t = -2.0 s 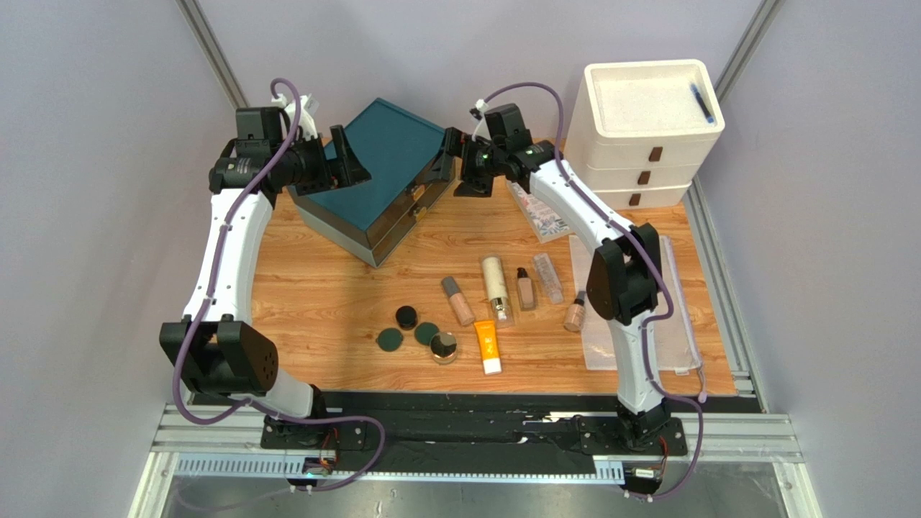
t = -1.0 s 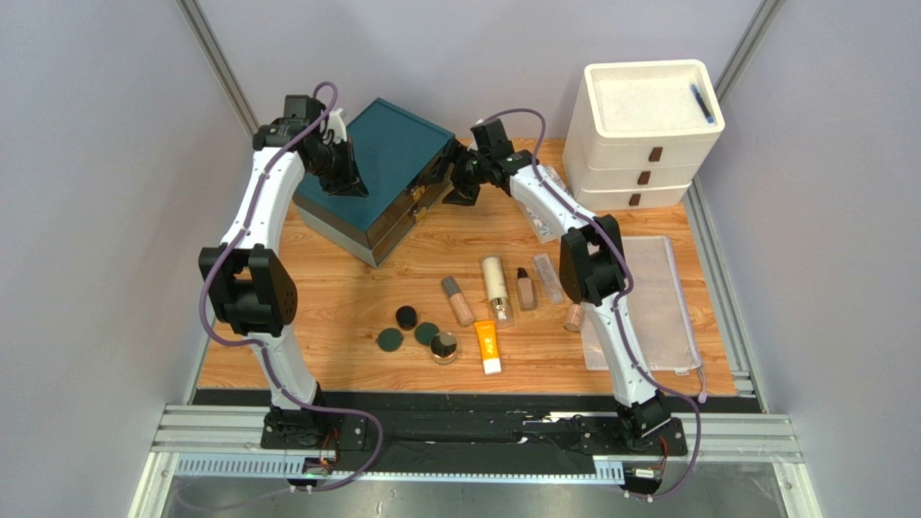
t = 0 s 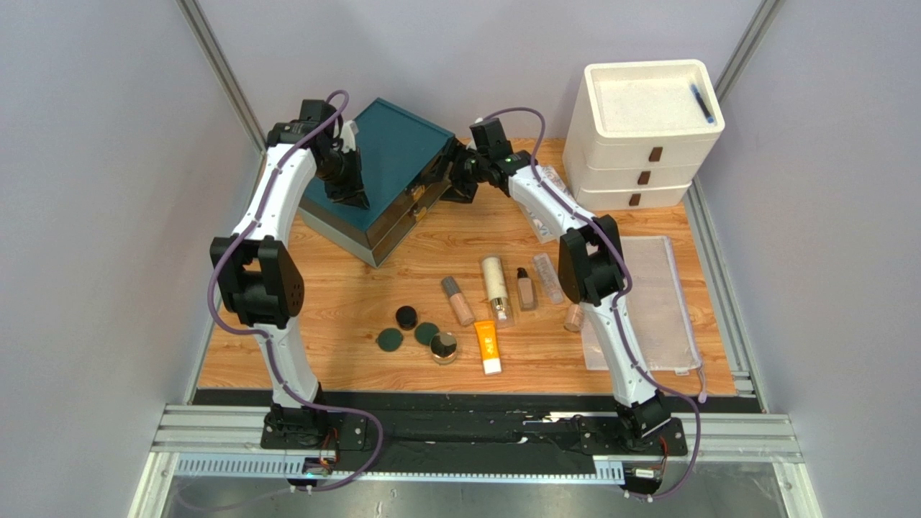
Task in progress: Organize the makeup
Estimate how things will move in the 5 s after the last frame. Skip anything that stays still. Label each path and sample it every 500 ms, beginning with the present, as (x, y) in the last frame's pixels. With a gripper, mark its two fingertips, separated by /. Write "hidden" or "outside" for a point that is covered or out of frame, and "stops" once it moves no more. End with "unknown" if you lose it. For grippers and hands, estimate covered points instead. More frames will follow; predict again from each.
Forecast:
clear drawer with gold knob: (391, 199) (391, 199) (391, 199) (391, 199) (395, 199) (419, 204) (430, 207) stops
robot's right gripper: (421, 182)/(440, 197) (408, 186)/(427, 199) (412, 196)/(427, 207) (413, 190)/(422, 197) (427, 197)/(427, 197) (457, 214)/(457, 215) (465, 219)/(485, 222) (517, 249)/(546, 249) (542, 265)/(571, 268) (544, 273)/(554, 274) (542, 262)/(555, 264)

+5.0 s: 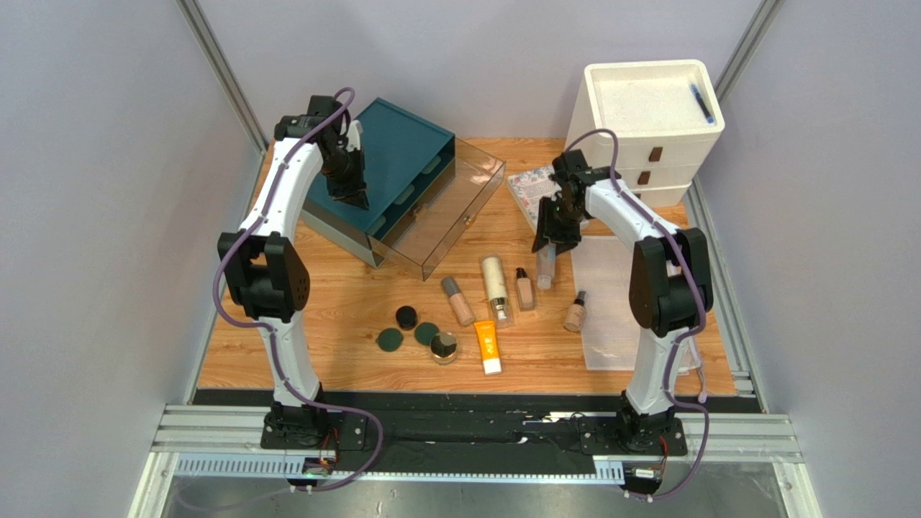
clear slim bottle: (547, 263) (500, 195) (443, 182) (416, 207) (420, 206) (434, 203) (449, 200) stops
beige foundation bottle with black cap: (576, 311) (576, 311) (576, 311) (576, 311) (576, 311) (576, 311) (575, 307) (568, 243) (507, 174) (445, 204) (405, 233)
robot's right gripper: (538, 251)/(550, 253) (477, 162)/(487, 166) (433, 168)/(446, 176) (442, 158)/(462, 170) (544, 226)/(571, 238) (561, 316)/(588, 325) (568, 319)/(579, 322) (557, 239)/(568, 243) (480, 181)/(491, 184) (433, 201)/(446, 203) (426, 202)/(450, 206)

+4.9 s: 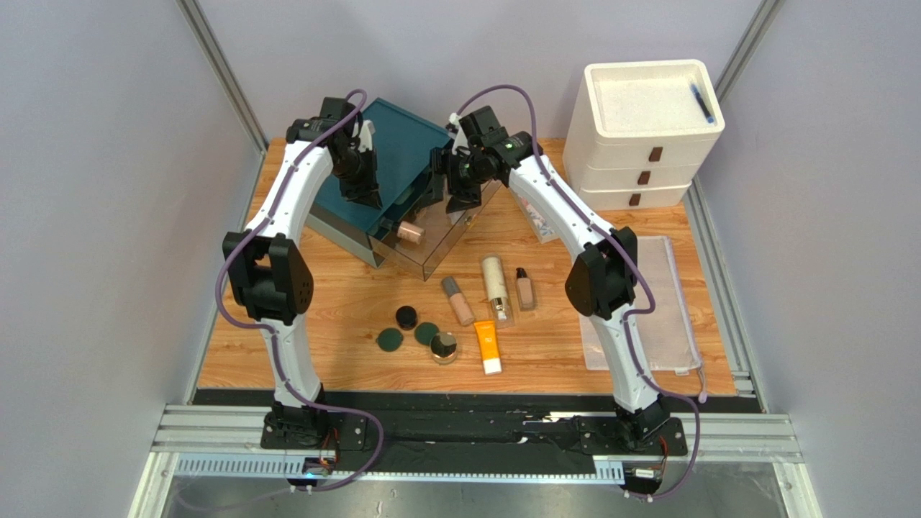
beige foundation bottle with black cap: (407, 230) (397, 244) (394, 248) (394, 248) (394, 248) (394, 248) (394, 248) (403, 244) stops
beige foundation bottle with black cap: (525, 289) (525, 289) (525, 289) (533, 286) (527, 203) (477, 174) (431, 213) (422, 225) stops
robot's right gripper: (423, 206)/(447, 210) (467, 198)/(493, 200) (510, 288)/(539, 287) (524, 297)/(530, 296) (529, 238)/(540, 238) (483, 164)/(492, 166) (424, 202)/(436, 203) (426, 198)/(447, 200) (491, 211)/(515, 214) (492, 276)/(515, 276) (492, 297)/(506, 297)

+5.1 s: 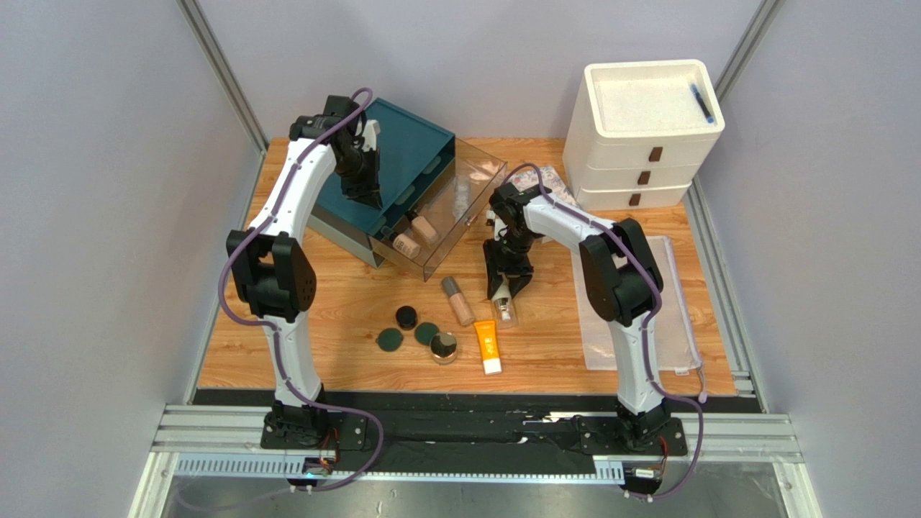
teal organizer box: (373, 181) (373, 181) (373, 181) (373, 181) (373, 181) (375, 181) (386, 179) (392, 176) (383, 172) (381, 167) (377, 166)
clear drawer with gold knob: (436, 209) (436, 209) (436, 209) (436, 209) (437, 209) (439, 210) (446, 216) (449, 223) (440, 222) (433, 220) (431, 220)
clear slim bottle: (462, 196) (462, 196) (462, 196) (462, 196) (463, 196) (466, 194) (474, 204) hidden hidden hidden (462, 229)
beige foundation bottle with black cap: (403, 243) (406, 243) (407, 242) (406, 242) (407, 245) (410, 243) (417, 249) (428, 261) (421, 263) (404, 259) (399, 259)
beige foundation bottle with black cap: (422, 226) (422, 226) (422, 226) (422, 226) (425, 229) (426, 229) (432, 236) (439, 245) (433, 249) (418, 246) (415, 247)
cream bottle with gold pump: (501, 289) (528, 269) (502, 196) (437, 176) (430, 190) (438, 185) (465, 198) (471, 207) (464, 212) (453, 219) (452, 219)
robot's left gripper: (382, 207)/(382, 207) (382, 207)/(382, 207) (383, 207)/(383, 207) (384, 206)/(384, 206) (387, 205)/(387, 205) (387, 205)/(387, 205) (395, 207)/(395, 207) (406, 215)/(406, 215) (383, 200)/(383, 200) (376, 197)/(376, 197) (373, 178)/(373, 178)
robot's right gripper: (495, 297)/(509, 297) (520, 266)/(535, 266) (488, 191)/(501, 194) (432, 178)/(443, 184) (435, 164)/(454, 177) (473, 198)/(495, 202) (476, 302)/(499, 294) (462, 302)/(484, 290) (449, 264)/(472, 252) (451, 247)/(475, 237) (440, 218)/(465, 210)

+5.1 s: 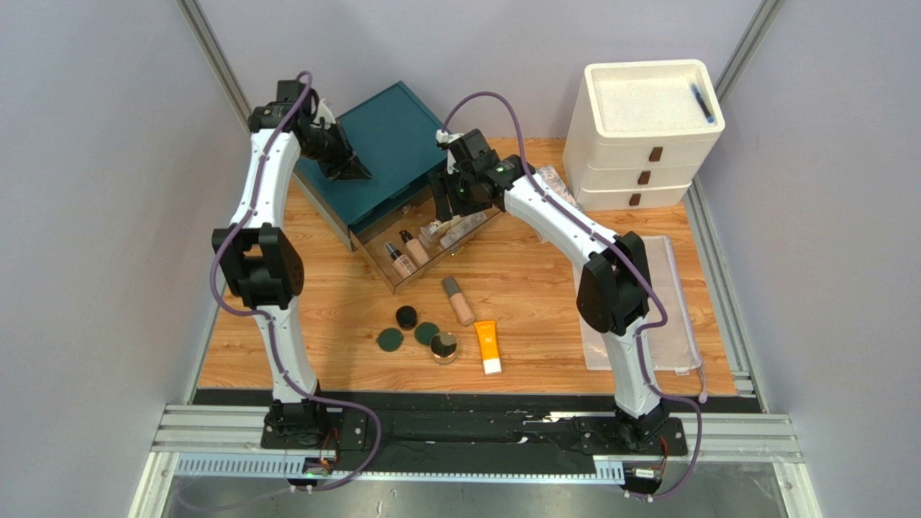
clear drawer with gold knob: (430, 220) (430, 220) (430, 220) (430, 220) (430, 220) (428, 218) (423, 214) (423, 214) (421, 212) (416, 209) (408, 202)
clear slim bottle: (462, 229) (462, 229) (462, 229) (462, 229) (462, 229) (460, 224) (456, 217) (455, 216) (453, 214) (449, 210) (441, 203)
beige foundation bottle with black cap: (399, 259) (399, 259) (399, 259) (399, 259) (399, 259) (394, 255) (386, 249) (386, 248) (385, 247) (381, 245) (374, 236)
beige foundation bottle with black cap: (414, 248) (414, 248) (414, 248) (414, 248) (414, 248) (411, 244) (404, 237) (404, 236) (404, 233) (400, 229) (393, 220)
cream bottle with gold pump: (452, 219) (452, 219) (452, 219) (452, 219) (452, 219) (450, 213) (448, 204) (446, 202) (444, 198) (440, 195) (431, 189)
robot's left gripper: (369, 174)/(369, 174) (356, 160)/(356, 160) (394, 129)/(394, 129) (354, 127)/(354, 127) (336, 139)/(336, 139) (327, 151)/(327, 151) (326, 151)/(326, 151) (330, 151)/(330, 151) (334, 152)/(334, 152) stops
robot's right gripper: (440, 218)/(465, 210) (445, 211)/(470, 204) (454, 195)/(480, 189) (479, 200)/(506, 198) (491, 198)/(517, 198) (491, 201)/(517, 201) (492, 226)/(512, 227) (483, 239)/(483, 239) (466, 217)/(466, 217) (455, 212)/(456, 212) (448, 214)/(448, 214)

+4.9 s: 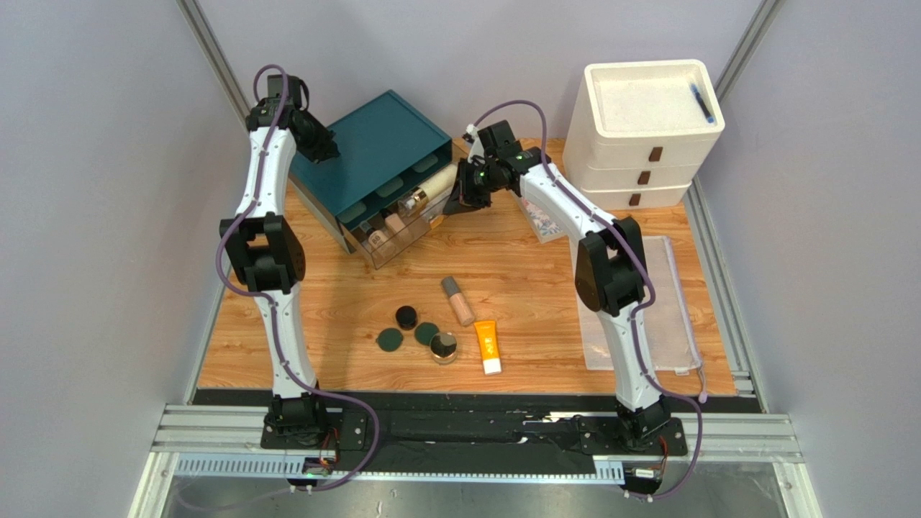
peach tube with grey cap: (458, 301) (458, 301) (458, 301) (462, 290) (468, 246) (462, 168) (438, 173) (408, 188) (361, 206) stops
robot's right gripper: (446, 212)/(446, 212) (455, 253)/(476, 248) (450, 313)/(470, 299) (469, 309)/(473, 306) (478, 275)/(485, 271) (452, 183)/(459, 184) (420, 178)/(426, 183) (400, 187)/(416, 200) (418, 186)/(436, 197) (478, 290)/(501, 287) (483, 353)/(503, 342)

